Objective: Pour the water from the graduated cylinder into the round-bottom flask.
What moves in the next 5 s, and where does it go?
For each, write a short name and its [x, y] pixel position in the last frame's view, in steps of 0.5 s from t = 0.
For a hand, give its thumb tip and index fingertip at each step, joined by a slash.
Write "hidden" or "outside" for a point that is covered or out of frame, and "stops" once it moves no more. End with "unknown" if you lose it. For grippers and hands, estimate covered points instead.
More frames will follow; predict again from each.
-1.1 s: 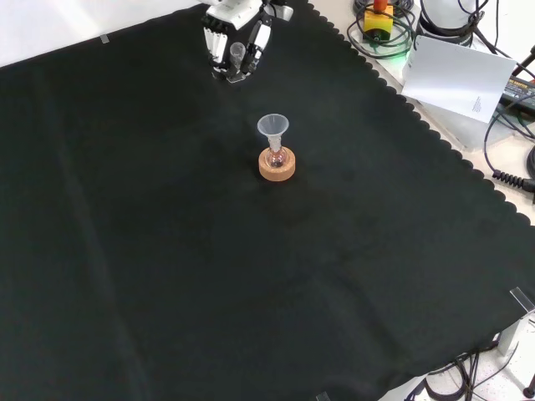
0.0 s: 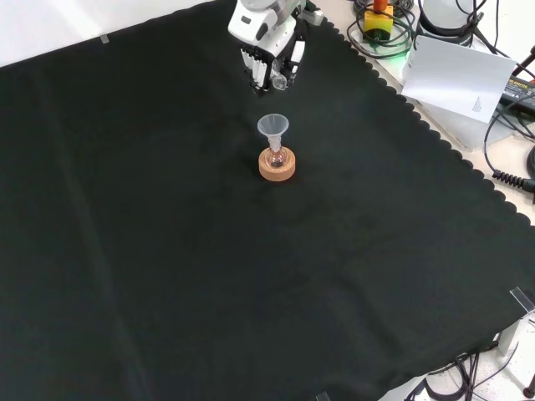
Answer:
clear graduated cylinder: [272, 74] [269, 77] [267, 75] [270, 82] [267, 85] [265, 84] [265, 82] [265, 82] [264, 80] stops
white five-fingered robot hand: [284, 83]/[265, 87] [283, 85]/[262, 91] [280, 83]/[259, 88] [282, 90]/[262, 97] [280, 92]/[260, 98] [278, 89]/[258, 96] [278, 88]/[258, 94] stops

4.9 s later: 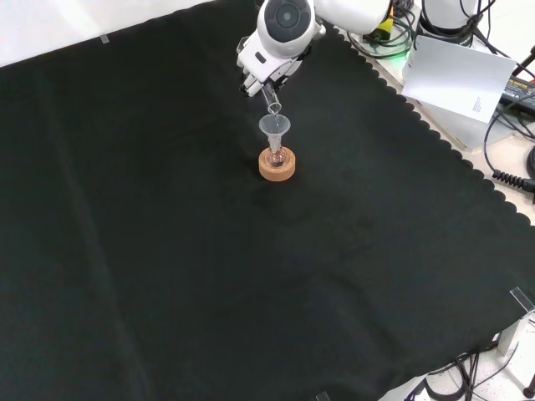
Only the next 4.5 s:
clear graduated cylinder: [262, 79] [261, 78] [260, 77] [259, 75] [259, 75] [260, 76] [263, 80] [263, 81] [261, 77] [253, 64]
white five-fingered robot hand: [274, 85]/[256, 92] [273, 84]/[255, 90] [273, 84]/[255, 90] [273, 82]/[254, 89] [273, 82]/[254, 89] [273, 82]/[255, 90] [276, 86]/[257, 94] [276, 87]/[256, 93] [273, 83]/[253, 88] [266, 73]/[245, 75]

